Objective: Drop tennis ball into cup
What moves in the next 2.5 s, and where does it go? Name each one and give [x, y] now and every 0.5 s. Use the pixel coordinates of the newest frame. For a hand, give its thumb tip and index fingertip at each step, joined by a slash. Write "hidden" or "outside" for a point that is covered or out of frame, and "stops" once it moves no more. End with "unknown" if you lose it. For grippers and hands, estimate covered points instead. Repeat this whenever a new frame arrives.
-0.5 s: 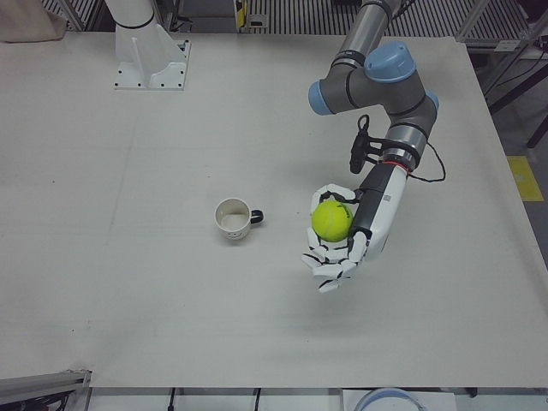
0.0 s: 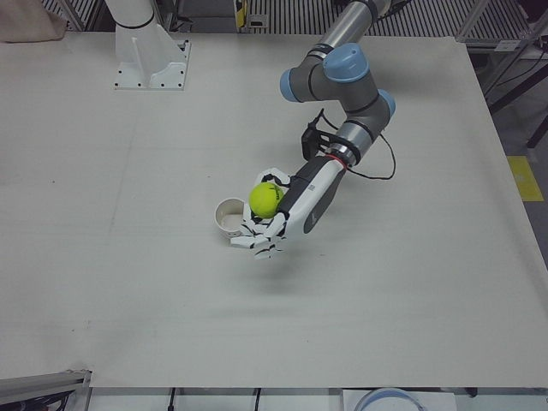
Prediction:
yellow tennis ball: [266, 200] [246, 202] [227, 204] [228, 210] [232, 216] [235, 221]
white five-fingered robot hand: [255, 190]/[231, 241] [235, 194]/[209, 243] [214, 197]/[187, 245] [241, 208]/[228, 263] [274, 219]/[277, 283] [297, 227]/[311, 298]

